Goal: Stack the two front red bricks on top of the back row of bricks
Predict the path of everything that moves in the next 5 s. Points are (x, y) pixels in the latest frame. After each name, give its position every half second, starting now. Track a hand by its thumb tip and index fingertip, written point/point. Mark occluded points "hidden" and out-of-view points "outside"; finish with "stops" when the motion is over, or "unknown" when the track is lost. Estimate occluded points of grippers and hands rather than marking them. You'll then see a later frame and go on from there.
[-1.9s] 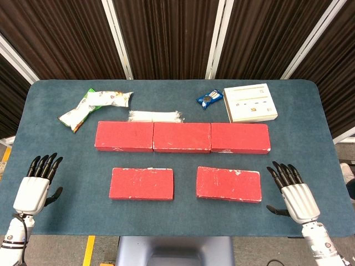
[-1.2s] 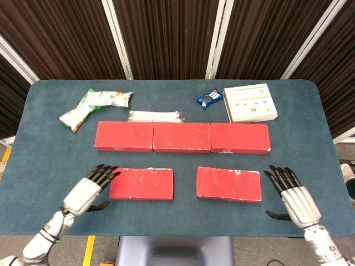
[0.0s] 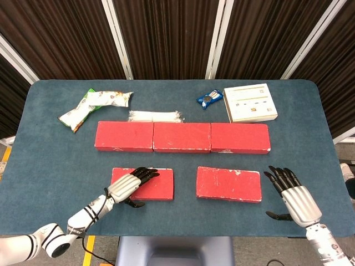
red brick: (141, 184) (141, 184) (140, 183) (144, 161) (145, 137) (151, 130) stops
left robot hand: (144, 204)/(159, 174) (140, 201)/(154, 172) (137, 199)/(150, 168) (140, 178)/(154, 146) (143, 152)/(156, 122) (148, 145)/(161, 115) (150, 147)/(163, 118) (149, 147)/(163, 119) (148, 147)/(162, 120) (148, 149)/(163, 121) (110, 172)/(124, 144)
right robot hand: (266, 212)/(265, 172) (266, 212)/(264, 172) (266, 212)/(263, 172) (266, 210)/(264, 170) (269, 204)/(270, 165) (271, 201)/(272, 162) (271, 201)/(272, 162) (271, 201)/(272, 162) (271, 201)/(272, 162) (269, 201)/(270, 162) (241, 208)/(236, 170)

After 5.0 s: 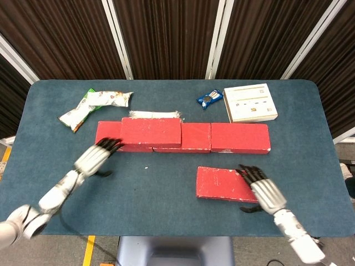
chipped red brick: (229, 185) (229, 185) (227, 185) (227, 184) (221, 149) (226, 120) (222, 128) (216, 132) (213, 134) stops
left robot hand: (110, 172)/(124, 144) (81, 188)/(87, 157) (79, 186)/(83, 156) (79, 187)/(83, 157) (74, 185)/(77, 155) (72, 183)/(76, 154) (71, 182)/(75, 153) (72, 182)/(75, 154) (69, 181)/(72, 151) stops
right robot hand: (241, 208)/(236, 170) (224, 205)/(218, 169) (219, 202)/(214, 168) (218, 198)/(214, 165) (213, 167)/(205, 132) (217, 137)/(210, 104) (215, 142)/(206, 112) (210, 146)/(201, 116) (206, 148)/(197, 118) stops

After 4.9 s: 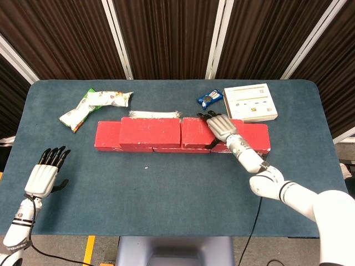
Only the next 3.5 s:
right robot hand: (206, 147)/(197, 115) (206, 147)/(197, 115) (206, 147)/(197, 115) (216, 143)/(210, 111) (243, 137)/(243, 114) (243, 141)/(244, 126) (241, 142)/(240, 122) (254, 158)/(256, 124)

